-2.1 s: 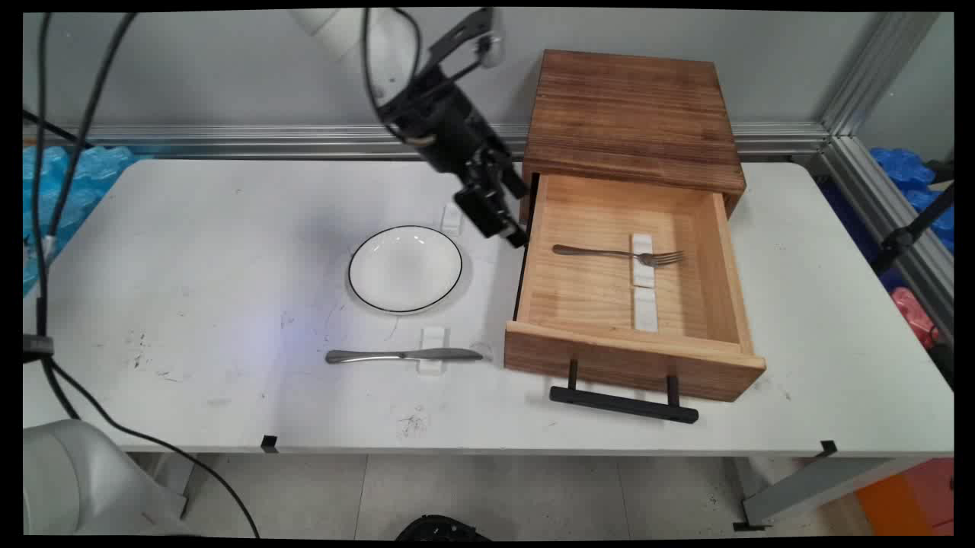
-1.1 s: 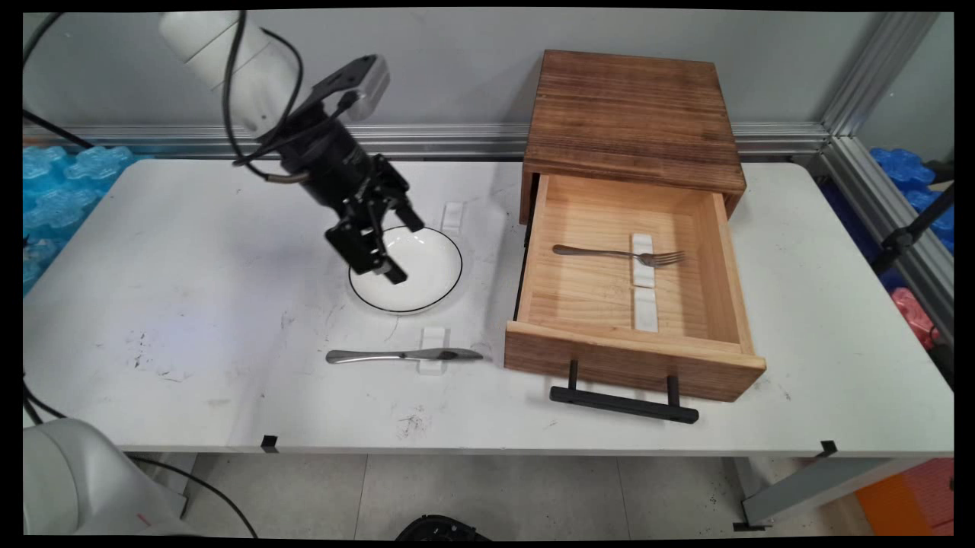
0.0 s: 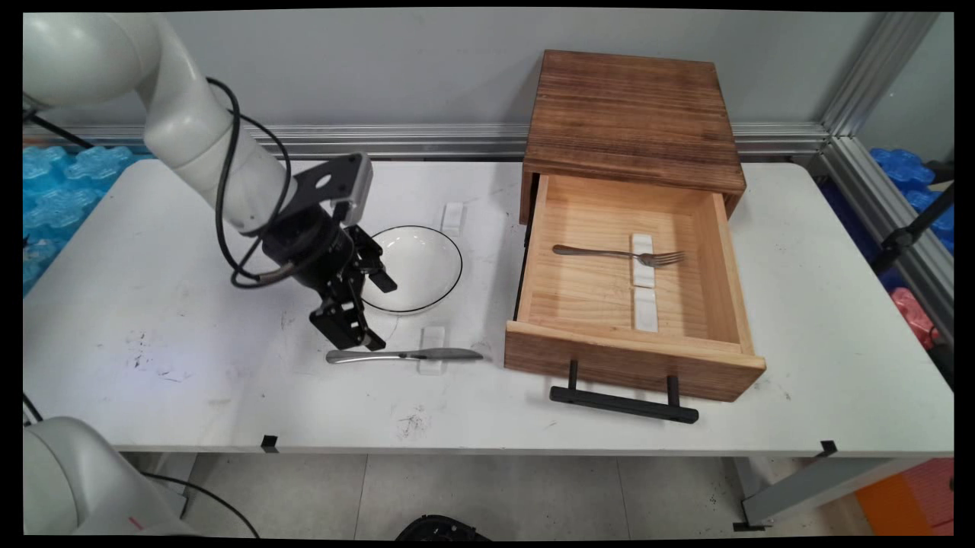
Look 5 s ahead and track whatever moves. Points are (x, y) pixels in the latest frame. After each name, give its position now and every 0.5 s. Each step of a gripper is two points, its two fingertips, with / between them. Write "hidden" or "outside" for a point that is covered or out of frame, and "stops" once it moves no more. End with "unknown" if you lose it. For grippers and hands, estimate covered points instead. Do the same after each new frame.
robot gripper: (379, 346)/(393, 288) (381, 360)/(395, 301) (382, 374)/(396, 315) (385, 376)/(400, 317) (394, 374)/(406, 317) (399, 374)/(408, 318) (402, 375)/(408, 320) (400, 378)/(406, 322) (398, 378)/(405, 326) (398, 374)/(403, 336) (397, 362)/(400, 352)

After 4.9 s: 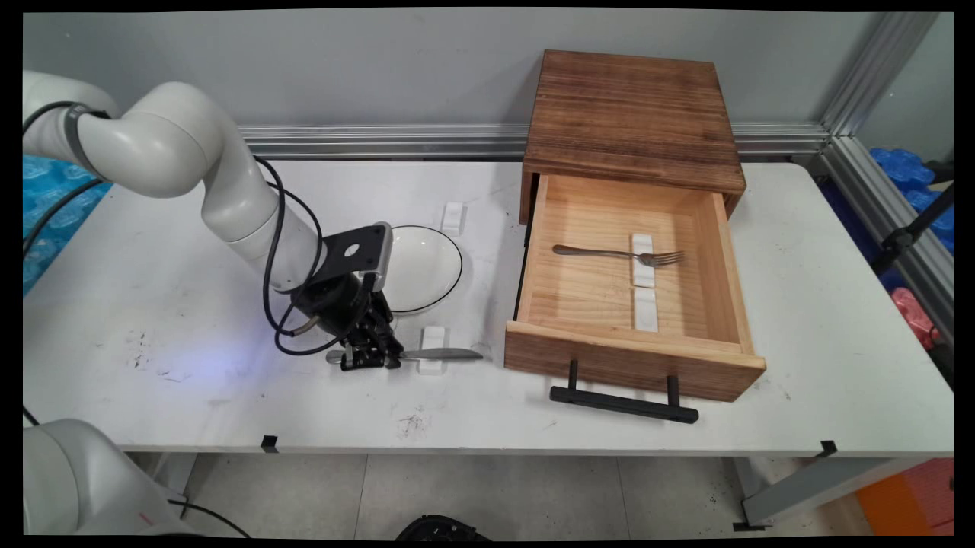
silver table knife: (404, 355) (403, 356) (401, 355) (396, 348) (398, 329) (429, 292) (492, 247) (552, 238) (600, 245) (630, 259) (640, 283)
robot gripper: (398, 362)/(401, 352) (395, 362)/(398, 353) (393, 361)/(396, 352) (387, 354)/(392, 345) (387, 335)/(392, 326) (417, 298)/(422, 289) (478, 254)/(481, 245) (536, 245)/(539, 235) (583, 251)/(587, 242) (614, 265)/(616, 256) (625, 289)/(626, 279)

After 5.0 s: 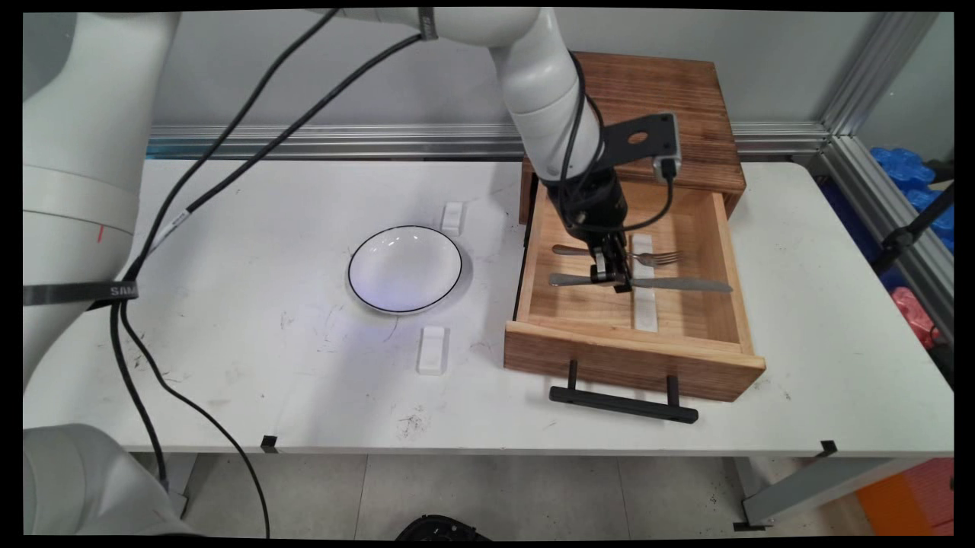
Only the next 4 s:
silver table knife: (640, 283) (641, 296) (637, 301) stops
robot gripper: (625, 289)/(626, 279) (626, 302)/(626, 291) (622, 307)/(623, 296) stops

